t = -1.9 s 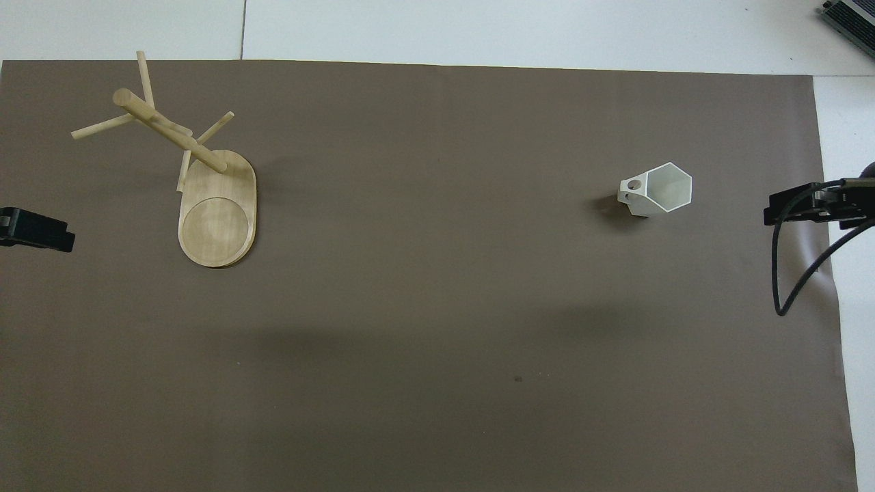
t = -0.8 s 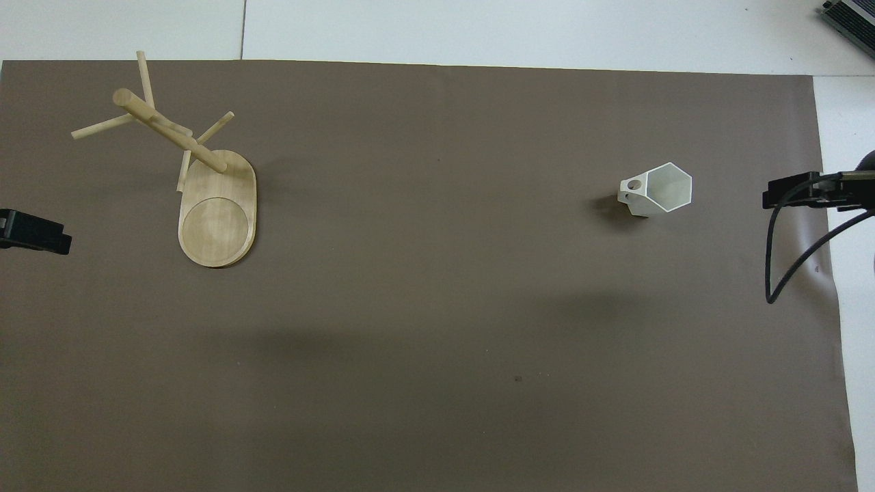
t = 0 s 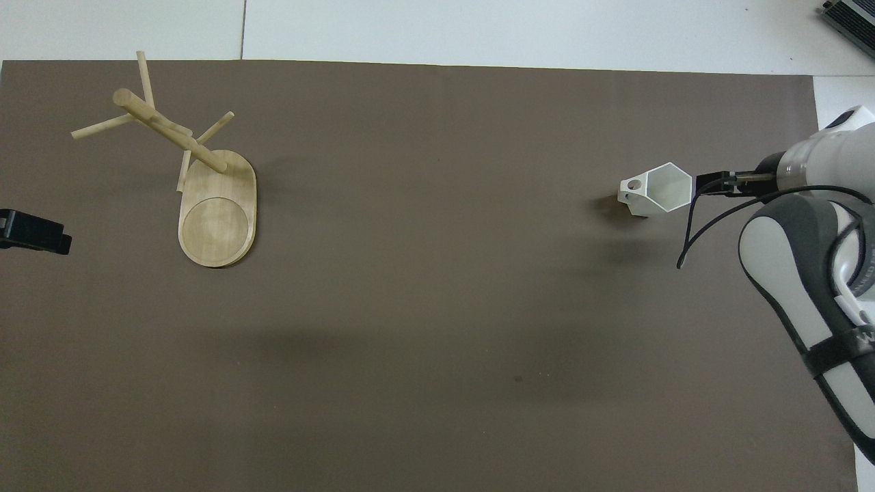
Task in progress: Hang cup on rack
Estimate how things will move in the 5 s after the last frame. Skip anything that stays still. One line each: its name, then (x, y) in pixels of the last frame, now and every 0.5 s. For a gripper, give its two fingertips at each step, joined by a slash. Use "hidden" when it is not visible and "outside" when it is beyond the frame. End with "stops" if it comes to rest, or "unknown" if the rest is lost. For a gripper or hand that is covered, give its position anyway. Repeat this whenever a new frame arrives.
white hexagonal cup: (658, 190) (658, 190) (658, 190) (657, 187) (660, 177) (653, 175) (604, 174) (521, 159) (437, 170) (396, 171) (358, 166)
robot's right gripper: (754, 190)/(698, 188) (733, 184)/(681, 182) (715, 179)/(666, 177) (701, 177)/(665, 176) (682, 177)/(680, 177) (680, 180)/(678, 180) (627, 175)/(625, 175) (547, 156)/(546, 157) (463, 163)/(461, 164) (414, 159)/(412, 161) (399, 144)/(398, 146)

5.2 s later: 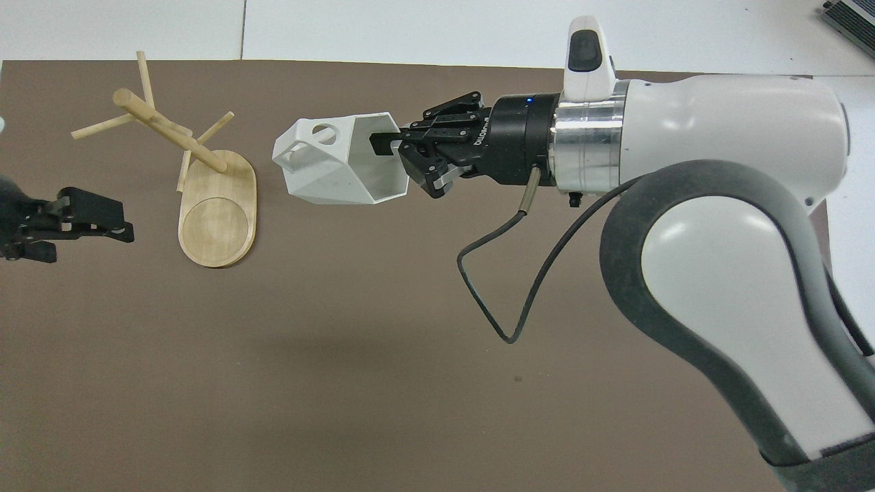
white hexagonal cup: (342, 160) (317, 175) (308, 182) (309, 180) (309, 180) (306, 180) (300, 182) stops
robot's left gripper: (123, 233)/(49, 251) (160, 178)/(121, 246) (173, 153)/(164, 238) (215, 155)/(215, 235) (234, 157)/(236, 233) (243, 143)/(250, 219) (273, 151)/(279, 227) (276, 160)/(281, 233) (280, 170)/(283, 231) stops
robot's right gripper: (375, 141)/(374, 143) (352, 156)/(351, 158) (340, 162)/(338, 164) (341, 162)/(339, 164) (341, 162)/(339, 164) (341, 162)/(339, 164) (329, 165)/(327, 167) (328, 166)/(327, 168) (328, 168)/(326, 170) (328, 169)/(326, 171) (339, 158)/(316, 179)

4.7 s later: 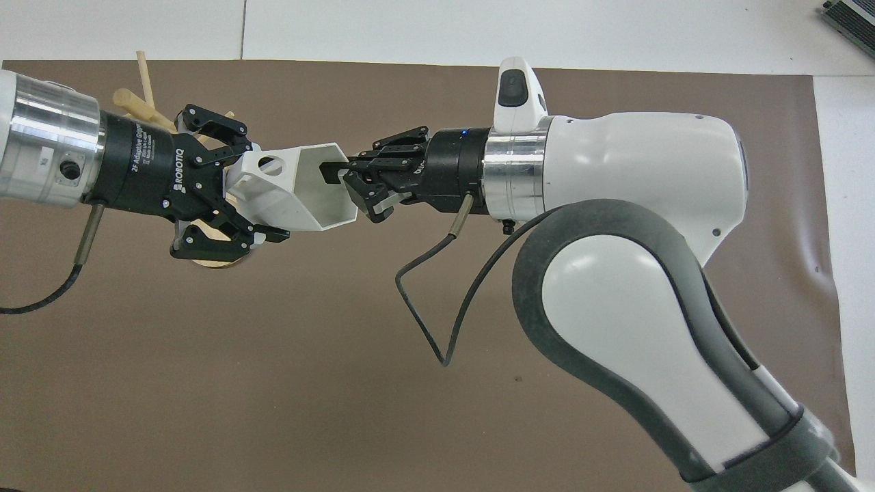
white hexagonal cup: (294, 187) (293, 176) (290, 170) (286, 162) (273, 160) (257, 150) (242, 145) (234, 147) (223, 142) (220, 140) (216, 136)
robot's left gripper: (279, 171)/(282, 232) (275, 169)/(279, 224) (272, 162)/(278, 217) (265, 158)/(276, 208) (250, 161)/(265, 207) (234, 157)/(258, 196) (219, 161)/(250, 189) (217, 168)/(250, 187) (205, 166)/(239, 181) (204, 163)/(238, 174) (201, 160)/(236, 168)
robot's right gripper: (327, 169)/(324, 172) (352, 151)/(313, 187) (369, 139)/(324, 179) (473, 92)/(429, 129) (594, 122)/(554, 155) (692, 172)/(637, 190) (730, 189)/(668, 203) (745, 194)/(681, 209) (766, 200)/(701, 212) (776, 212)/(709, 216) (776, 213)/(708, 216)

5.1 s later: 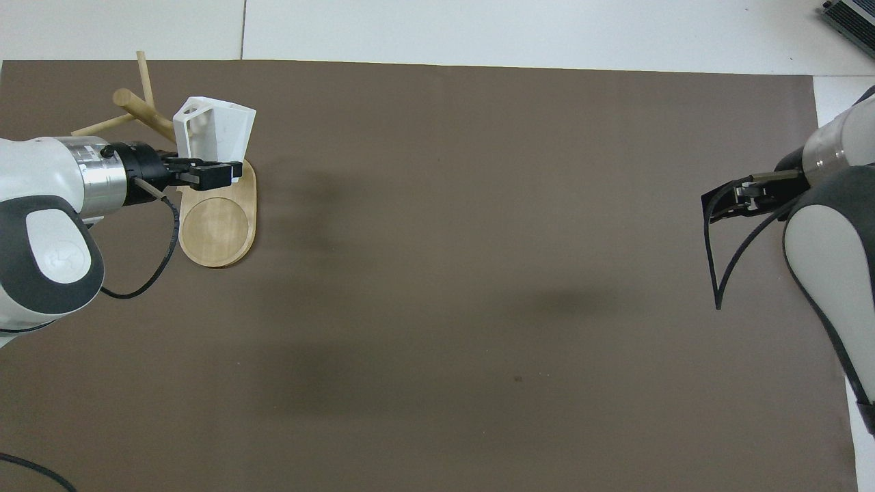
white hexagonal cup: (215, 135) (205, 133) (200, 136) stops
robot's left gripper: (201, 160)/(235, 167) (192, 158)/(227, 161) (189, 162)/(223, 163) (189, 164)/(223, 164) (182, 170)/(228, 172) (160, 175)/(209, 186) (133, 175)/(183, 205) (146, 188)/(162, 251) (159, 212)/(122, 272) (134, 229)/(66, 253) (101, 228)/(23, 235)
robot's right gripper: (776, 213)/(708, 216) (782, 186)/(713, 188) (767, 179)/(702, 172) (799, 182)/(734, 170) (847, 193)/(779, 177) (873, 202)/(803, 183) outside/(806, 189) (868, 215)/(798, 197) (866, 211)/(797, 193) stops

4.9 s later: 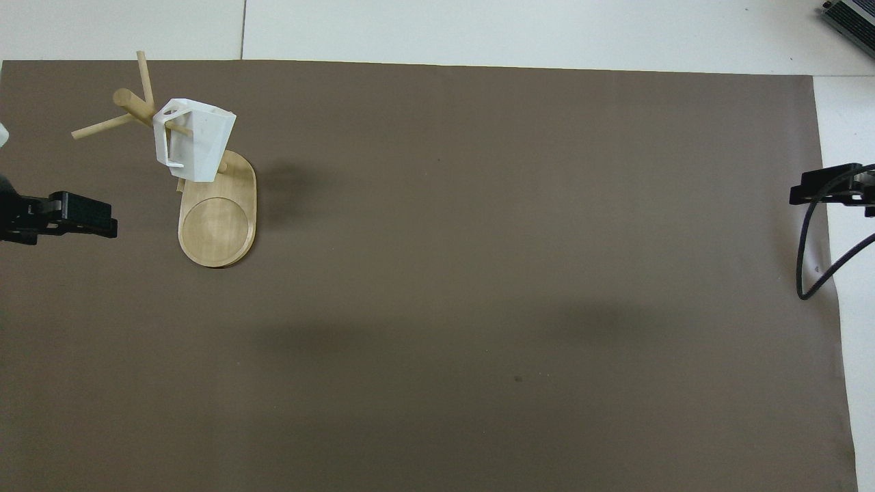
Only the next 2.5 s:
robot's left gripper: (109, 228)/(33, 234) (57, 221)/outside (48, 235)/outside stops

